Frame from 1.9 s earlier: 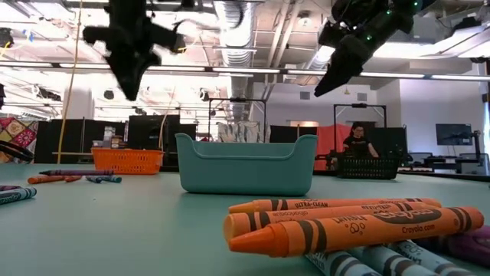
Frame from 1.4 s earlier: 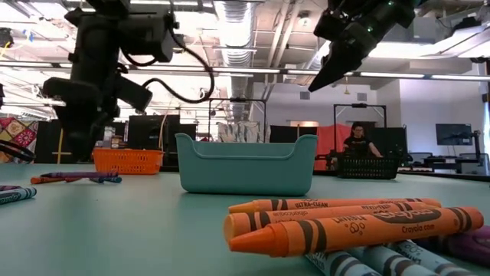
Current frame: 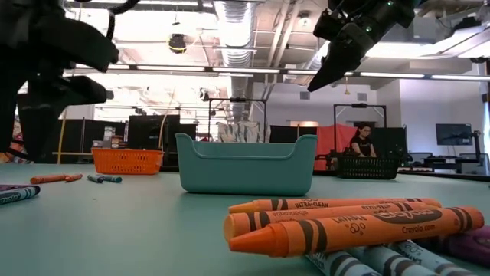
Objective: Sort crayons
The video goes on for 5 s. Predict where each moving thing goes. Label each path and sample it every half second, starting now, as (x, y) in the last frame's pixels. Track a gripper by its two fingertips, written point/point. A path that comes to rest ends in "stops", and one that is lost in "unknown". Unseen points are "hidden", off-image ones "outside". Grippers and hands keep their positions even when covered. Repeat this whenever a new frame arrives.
purple crayon: (23, 156) (15, 184) (27, 186) (107, 133) (183, 66) (224, 12) hidden (269, 2) (272, 6) (298, 58) (325, 110)
purple crayon: (9, 188) (9, 188) (29, 187) (108, 133) (183, 66) (224, 12) hidden (269, 2) (272, 6) (298, 58) (325, 110)
robot's left gripper: (27, 155)/outside (10, 188)/outside (32, 197)/(25, 198) (98, 165)/(98, 166) (200, 48)/(200, 48) outside outside outside (269, 1)/(270, 2) (231, 65)/(232, 71) (228, 71)/(227, 77)
robot's right gripper: (311, 85)/(308, 89) (309, 84)/(307, 88) (309, 84)/(307, 88) (310, 83)/(307, 88) (297, 54)/(291, 60) outside outside outside outside (296, 87)/(296, 87) (328, 128)/(328, 128)

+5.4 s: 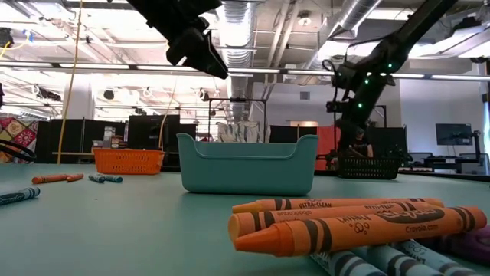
robot's right gripper: (340, 149)/(340, 149) (352, 157)/(352, 157) (346, 156)/(351, 154) (342, 155)/(346, 153) (334, 124)/(339, 123) (316, 105)/(320, 105) (304, 96)/(306, 97) (298, 90)/(299, 91) (300, 90)/(300, 91) (321, 94)/(317, 98) (373, 77)/(357, 87)

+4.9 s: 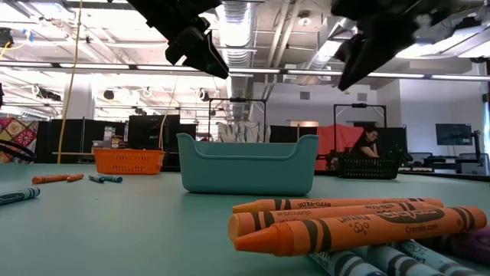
purple crayon: (473, 236) (473, 236) (473, 236) (473, 236) (473, 236) (473, 236) (484, 236) hidden (407, 104) (361, 97) (364, 123)
orange crayon: (361, 231) (361, 231) (361, 231) (361, 231) (361, 231) (358, 231) (377, 231) (371, 231) stops
light orange crayon: (336, 220) (336, 220) (336, 220) (336, 220) (336, 220) (332, 219) (348, 220) stops
robot's left gripper: (229, 71)/(228, 77) (231, 71)/(230, 76) (229, 73)/(228, 77) (221, 82)/(223, 84) (206, 98)/(202, 94) (208, 104)/(204, 100) (209, 103)/(205, 99) (208, 104)/(203, 100) (207, 104)/(200, 101) (205, 105)/(197, 104) (192, 113)/(180, 111)
robot's right gripper: (355, 80)/(342, 88) (443, 26)/(404, 50) outside/(446, 124) (469, 145)/(392, 134) outside/(417, 142) outside/(461, 258) outside outside (384, 91)/(384, 91) (359, 95)/(359, 95) (366, 139)/(366, 139)

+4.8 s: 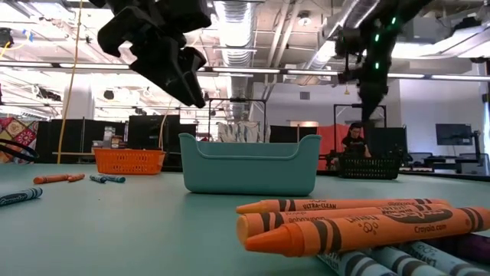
blue crayon: (112, 179) (112, 179) (112, 179) (112, 179) (112, 179) (116, 176) (139, 163) (177, 130) (217, 98) (226, 115) (229, 124)
blue crayon: (98, 179) (98, 179) (96, 179) (89, 179) (81, 179) (74, 179) (71, 179) stops
robot's left gripper: (202, 107)/(192, 105) (188, 115)/(177, 113) (144, 133)/(134, 136) (96, 136)/(83, 139) (126, 146)/(114, 149) (116, 180)/(102, 184) (119, 183)/(118, 183) (173, 131)/(173, 131) (217, 91)/(217, 91) (223, 128)/(223, 128) (227, 138)/(223, 138)
robot's right gripper: (363, 121)/(363, 121) (367, 154)/(367, 154) (366, 169)/(366, 169) (363, 165)/(364, 165) (354, 150)/(356, 151) (343, 133)/(344, 134) (340, 132)/(340, 132) (341, 131)/(341, 133) (359, 130)/(355, 133) (385, 99)/(376, 105) (451, 43)/(432, 56)

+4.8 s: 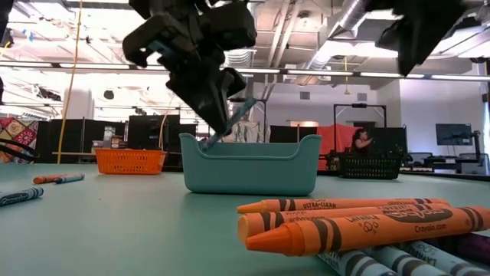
orange crayon: (344, 207) (344, 207) (344, 207) (344, 207) (345, 206) (347, 206) (349, 205) (334, 174) (325, 88) hidden hidden
orange crayon: (371, 231) (371, 231) (371, 231) (371, 231) (377, 229) (385, 226) (394, 223) (401, 221) stops
light orange crayon: (345, 220) (345, 220) (345, 220) (345, 220) (351, 219) (361, 218) (371, 217) (371, 211) stops
robot's left gripper: (224, 133)/(223, 132) (231, 139)/(223, 137) (227, 135)/(214, 133) (205, 112)/(182, 108) (147, 102)/(108, 95) (113, 91)/(62, 82) (110, 88)/(58, 79) (114, 89)/(64, 80) (190, 65)/(167, 66) outside outside
robot's right gripper: (421, 64)/(407, 74) outside/(485, 44) outside outside/(460, 30) (417, 108)/(358, 126) (394, 211)/(352, 205) (388, 228)/(360, 219) (359, 199)/(357, 199) (337, 104)/(337, 104) outside outside

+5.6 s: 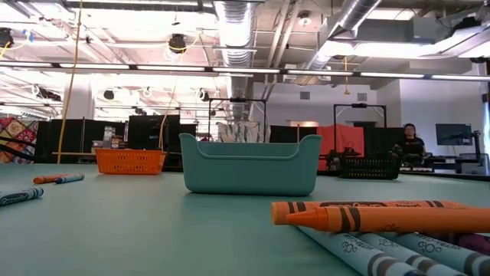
orange crayon: hidden hidden hidden hidden (199, 35) (165, 94) hidden hidden hidden hidden hidden
robot's left gripper: outside outside outside outside (206, 36)/(206, 36) (171, 106)/(171, 106) (143, 144)/(143, 144) (142, 144)/(143, 147) (212, 135)/(212, 137) (209, 152)/(206, 154) (213, 163)/(207, 165)
robot's right gripper: outside outside outside outside (409, 32)/(402, 29) (413, 66)/(407, 62) (420, 64)/(413, 60) (436, 58)/(426, 56) (427, 59)/(419, 57) stops

